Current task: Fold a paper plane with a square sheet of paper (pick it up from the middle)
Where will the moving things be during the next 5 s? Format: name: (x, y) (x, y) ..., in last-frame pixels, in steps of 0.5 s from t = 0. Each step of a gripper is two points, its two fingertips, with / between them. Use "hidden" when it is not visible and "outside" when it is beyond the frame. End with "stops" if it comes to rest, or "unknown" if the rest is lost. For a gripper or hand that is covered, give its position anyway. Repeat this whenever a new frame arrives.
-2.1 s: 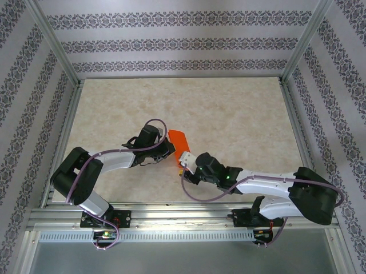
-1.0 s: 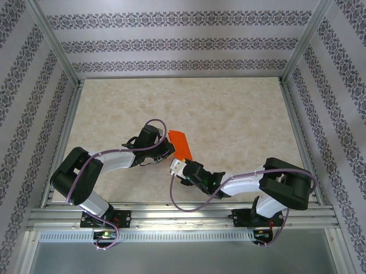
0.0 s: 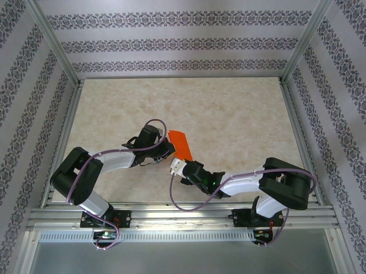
robot's left gripper: (175, 151)/(175, 150) (175, 151)/(175, 150) (175, 151)/(175, 151) (175, 151)/(175, 151) (169, 152)/(174, 149) (175, 137)/(178, 135) (179, 143)/(181, 142) (179, 146)/(180, 145) stops
robot's right gripper: (180, 166)/(182, 163) (180, 167)/(182, 162) (180, 165)/(182, 162) (182, 163)/(182, 163) (182, 163)/(182, 163) (177, 166)/(177, 166) (176, 167)/(176, 167) (178, 163)/(178, 163) (180, 160)/(180, 159) stops

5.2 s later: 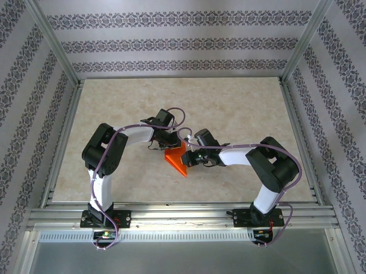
robot's left gripper: (179, 147)/(180, 146) (179, 147)/(180, 147) (176, 145)/(180, 144) (167, 151)/(168, 150) (176, 159)/(176, 159) (176, 160)/(177, 160) stops
robot's right gripper: (182, 160)/(182, 160) (181, 161)/(182, 161) (181, 161)/(181, 161) (181, 161)/(181, 161) (181, 161)/(181, 161) (181, 161)/(181, 161) (181, 161)/(181, 161) (180, 161)/(182, 161) (179, 161)/(179, 161) (177, 169)/(177, 169) (178, 173)/(178, 173)

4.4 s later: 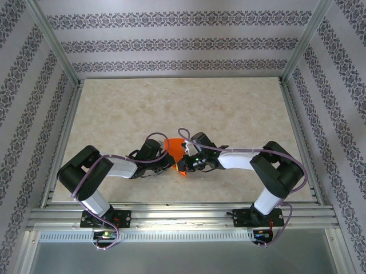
robot's right gripper: (177, 169)/(177, 169) (178, 172)/(178, 172) (178, 173)/(179, 173) (178, 173)/(178, 173) (179, 174)/(180, 174) (176, 169)/(177, 169) (178, 174)/(179, 174) (181, 181)/(182, 181) (180, 169)/(182, 169) (175, 170)/(176, 171) (178, 175)/(179, 175)

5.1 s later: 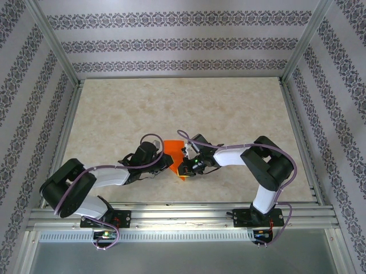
robot's left gripper: (172, 162)/(173, 161) (175, 167)/(175, 166) (172, 167)/(173, 166) (165, 162)/(165, 162) (157, 157)/(157, 156) (172, 164)/(172, 164) stops
robot's right gripper: (178, 175)/(179, 175) (179, 175)/(179, 175) (179, 175)/(179, 175) (179, 175)/(179, 175) (181, 175)/(181, 175) (183, 176)/(183, 176) (178, 172)/(178, 172) (176, 173)/(176, 173) (175, 170)/(175, 170) (181, 178)/(181, 178) (191, 181)/(192, 181)

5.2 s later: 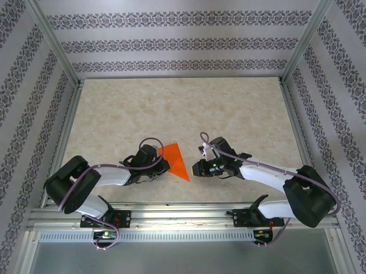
robot's left gripper: (169, 167)/(170, 167) (157, 161)/(163, 156) (158, 166)/(163, 162) (162, 164)/(166, 160) (163, 161)/(166, 158) (169, 158)/(171, 155) (170, 154)/(170, 154) stops
robot's right gripper: (192, 172)/(194, 172) (189, 167)/(192, 167) (183, 166)/(186, 166) (183, 165)/(186, 165) (183, 165)/(186, 165) (185, 165)/(189, 164) (184, 174)/(189, 168) (182, 172)/(186, 166) (180, 169)/(184, 165) stops

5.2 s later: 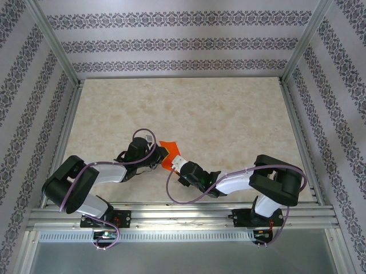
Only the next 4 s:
orange sheet of paper: (171, 156) (171, 156) (169, 158) (168, 160) (166, 160) stops
robot's left gripper: (169, 153)/(169, 153) (169, 153)/(169, 153) (169, 153)/(169, 152) (160, 153)/(165, 148) (159, 154)/(163, 151) (161, 155)/(162, 153) (164, 156)/(165, 155) stops
robot's right gripper: (179, 169)/(181, 166) (179, 168)/(181, 166) (180, 168)/(180, 168) (179, 167)/(179, 167) (174, 167)/(175, 167) (171, 166)/(171, 166) stops

